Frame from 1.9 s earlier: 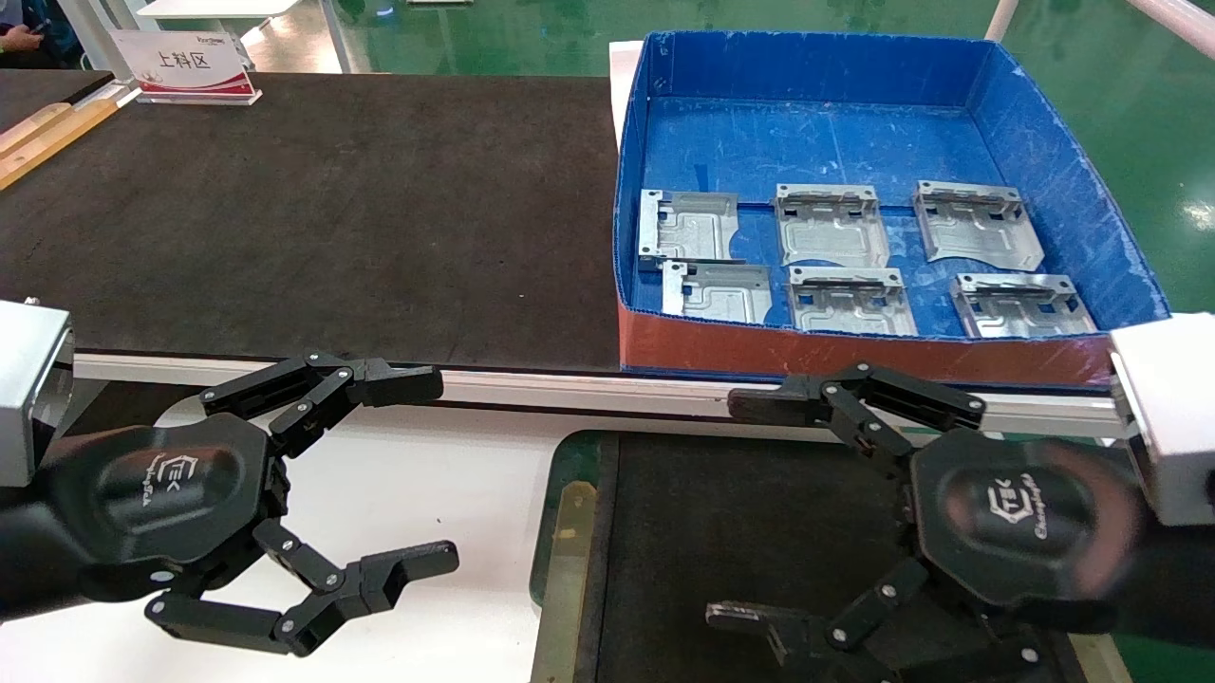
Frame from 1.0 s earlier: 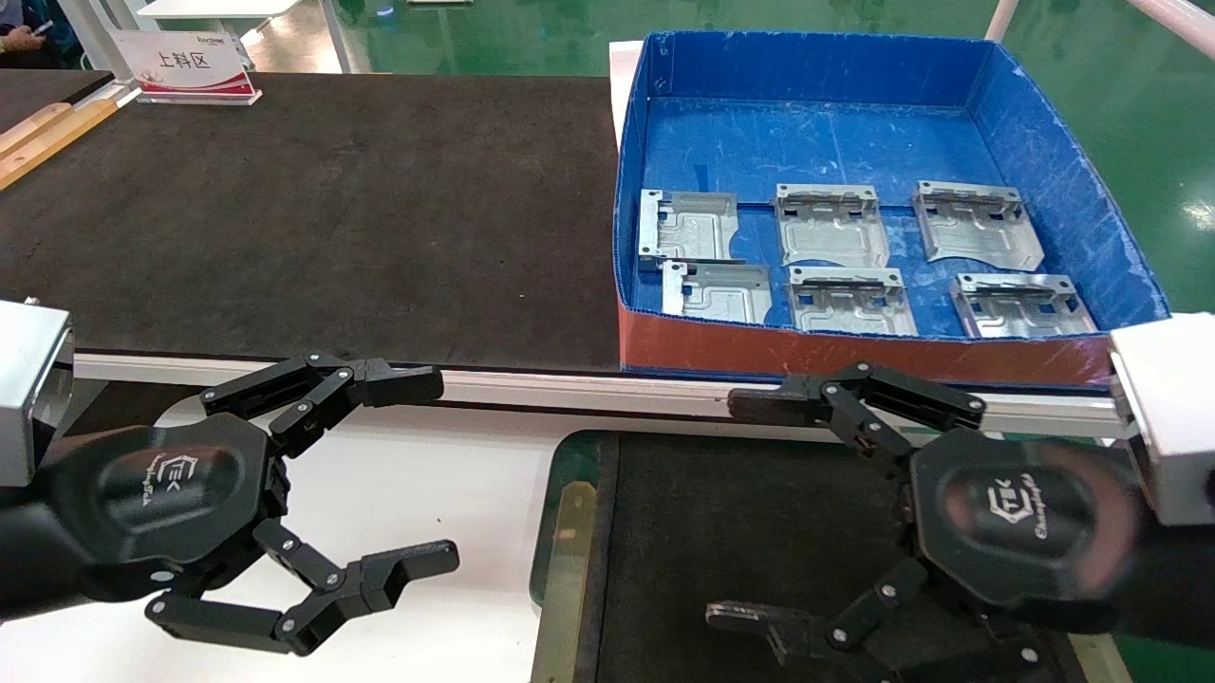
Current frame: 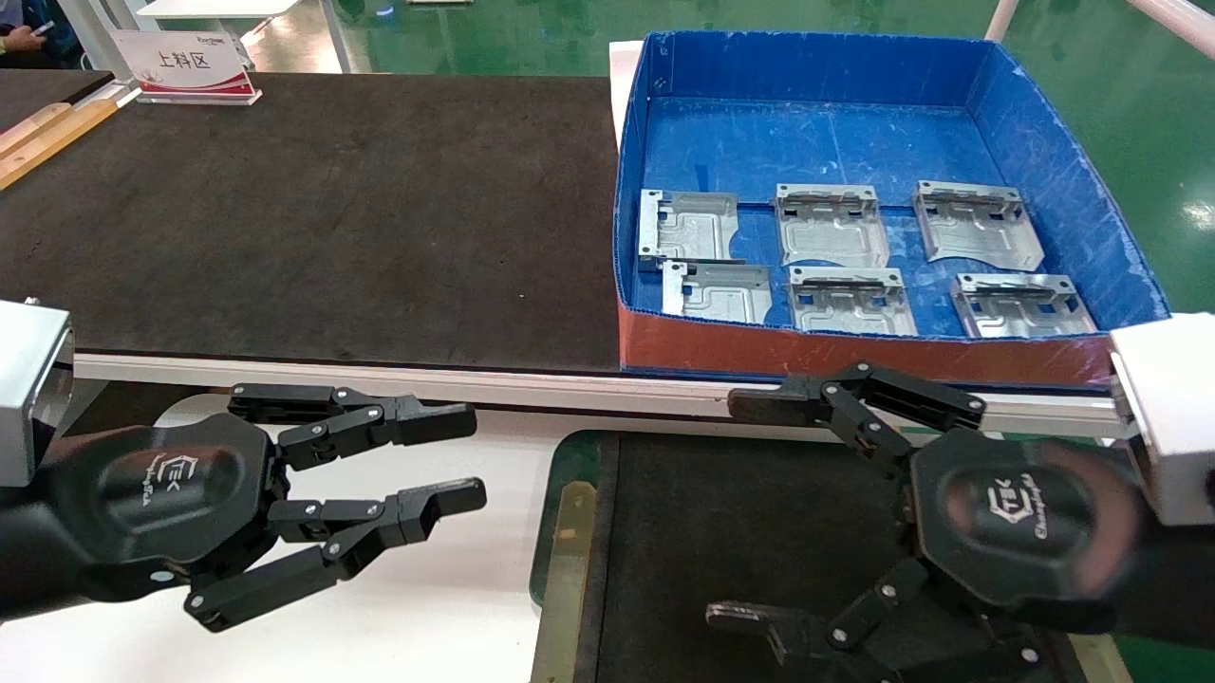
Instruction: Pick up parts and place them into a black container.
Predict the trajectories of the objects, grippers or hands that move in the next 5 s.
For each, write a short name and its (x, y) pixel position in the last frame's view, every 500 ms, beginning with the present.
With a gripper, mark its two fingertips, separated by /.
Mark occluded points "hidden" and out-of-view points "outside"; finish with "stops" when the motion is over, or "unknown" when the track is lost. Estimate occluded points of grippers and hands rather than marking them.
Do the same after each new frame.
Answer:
robot's left gripper: (437, 488)/(432, 414) (443, 460)/(441, 437) (443, 456)/(441, 441) (440, 478)/(436, 422) (427, 512)/(419, 398) (416, 530)/(408, 387) stops
robot's right gripper: (744, 602)/(750, 436) (744, 602)/(750, 436) (750, 543)/(763, 404) (787, 377)/(823, 297) (812, 263)/(863, 217) (838, 213)/(897, 182) (881, 187)/(943, 180) (898, 202)/(963, 201) (901, 216)/(964, 215) (898, 216)/(951, 215) (904, 213)/(930, 212)

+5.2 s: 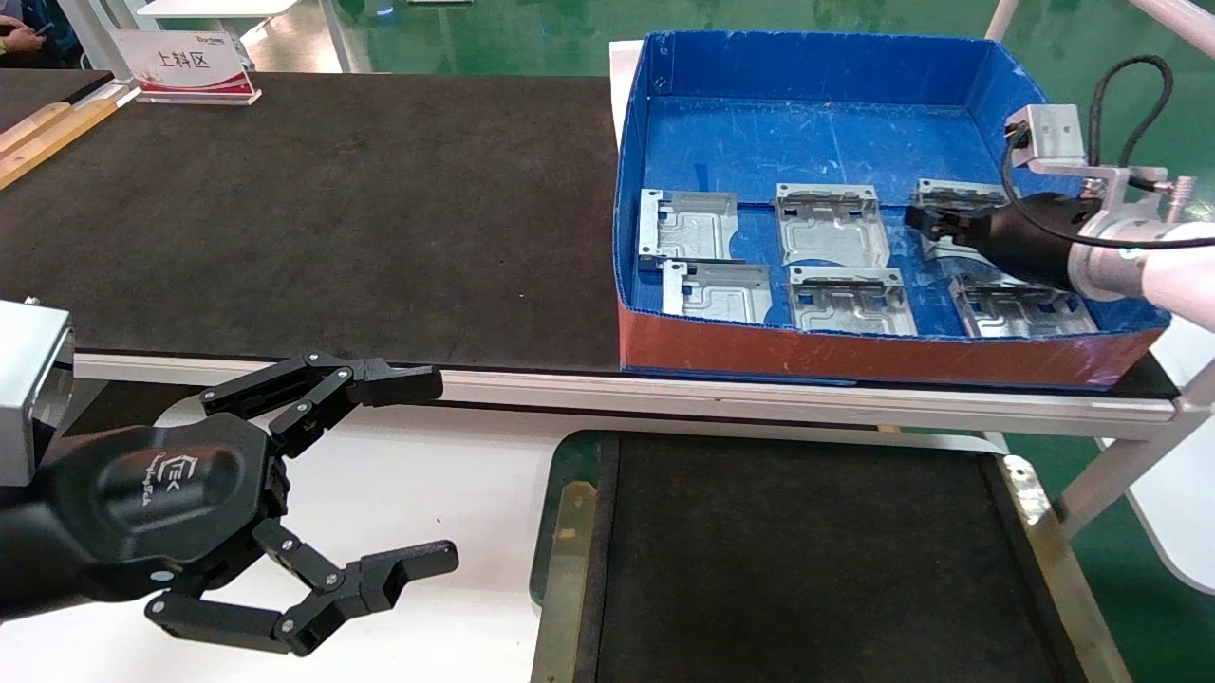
silver metal bracket: (974, 222) (925, 211) (876, 199) (795, 217) (674, 325) (656, 535) (687, 606) (698, 576) (685, 542) (677, 518) (671, 506)
robot's right gripper: (907, 215)/(924, 215) (917, 191)/(921, 191) (873, 174)/(876, 172) (780, 220)/(782, 217) (674, 372)/(675, 367) (669, 608)/(669, 601) (690, 667)/(690, 661) (686, 628)/(686, 623) (674, 595)/(674, 591) (672, 554)/(672, 550) (663, 559)/(663, 555)

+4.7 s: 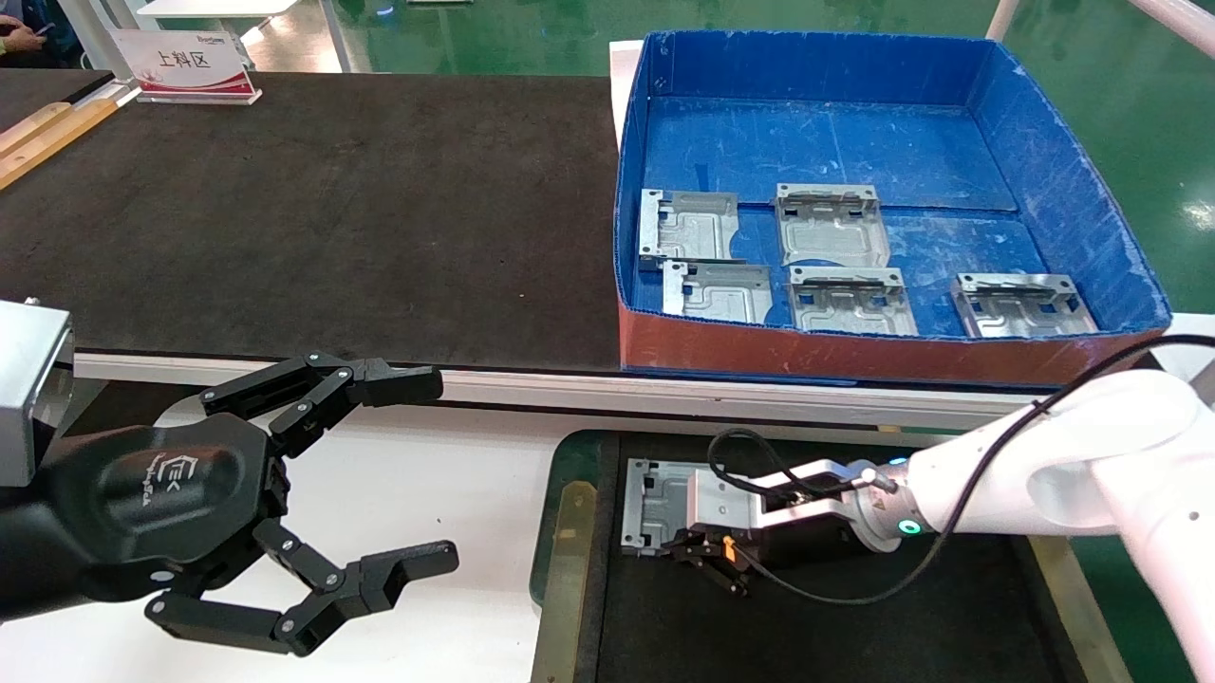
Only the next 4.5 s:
robot's right gripper: (666, 556)/(666, 553) (661, 554)/(661, 550) (653, 555)/(653, 550) (644, 589)/(640, 565) (631, 587)/(613, 518) (651, 532)/(633, 418) (648, 538)/(635, 412) (650, 550)/(648, 414) (674, 562)/(679, 415) (715, 582)/(722, 425)

